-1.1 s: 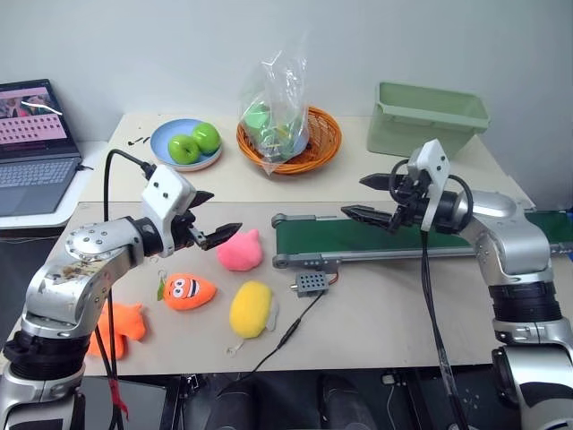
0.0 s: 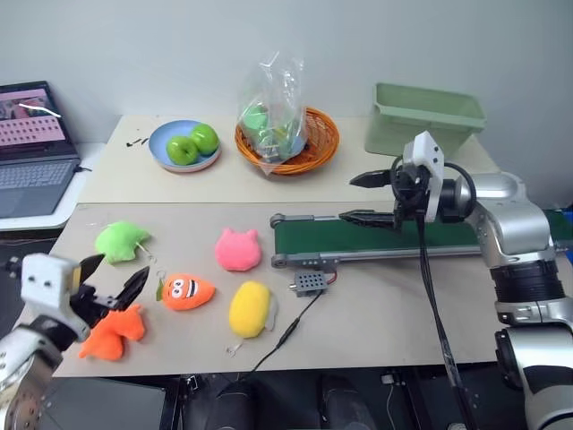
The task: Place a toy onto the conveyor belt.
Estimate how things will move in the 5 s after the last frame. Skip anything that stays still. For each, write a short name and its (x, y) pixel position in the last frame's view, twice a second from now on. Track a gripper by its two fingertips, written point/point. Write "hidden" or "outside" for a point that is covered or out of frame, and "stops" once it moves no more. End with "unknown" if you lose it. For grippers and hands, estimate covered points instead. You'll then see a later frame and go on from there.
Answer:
orange monster plush toy: (114, 328) (114, 326) (111, 318) (105, 292) (148, 199) (247, 206) (298, 215) (321, 225) (359, 227) (409, 227) (455, 227)
left gripper: (105, 254)/(149, 266) (69, 317)/(114, 316) (91, 314)/(119, 313) (87, 289)/(103, 287) (134, 191)/(149, 195) (242, 194)/(251, 203) (294, 202)/(304, 214) (308, 203)/(318, 225) (293, 196)/(307, 230) (246, 198)/(264, 233) (187, 197)/(217, 227)
right gripper: (349, 183)/(338, 215) (342, 192)/(335, 226) (350, 182)/(340, 217) (357, 180)/(345, 215) (361, 189)/(351, 225) (370, 209)/(361, 248) (366, 213)/(356, 253) (368, 208)/(356, 248) (378, 202)/(365, 241) (389, 192)/(374, 229) (372, 180)/(360, 215)

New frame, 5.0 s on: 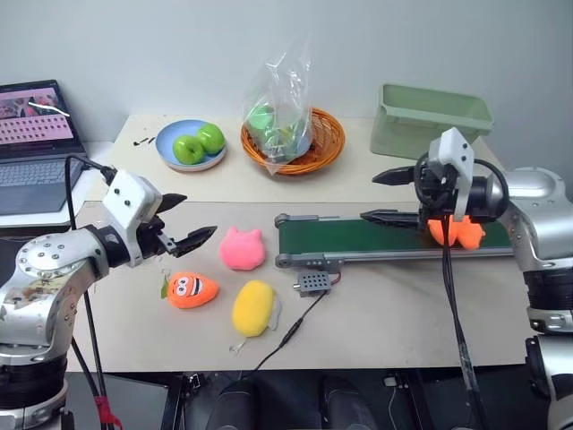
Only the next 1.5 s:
orange monster plush toy: (455, 227) (487, 224) hidden (570, 214)
left gripper: (187, 197)/(217, 227) (194, 179)/(228, 207) (217, 178)/(247, 207) (220, 185)/(250, 213)
right gripper: (372, 180)/(360, 215) (367, 177)/(355, 211) (368, 169)/(355, 204) (367, 170)/(355, 205)

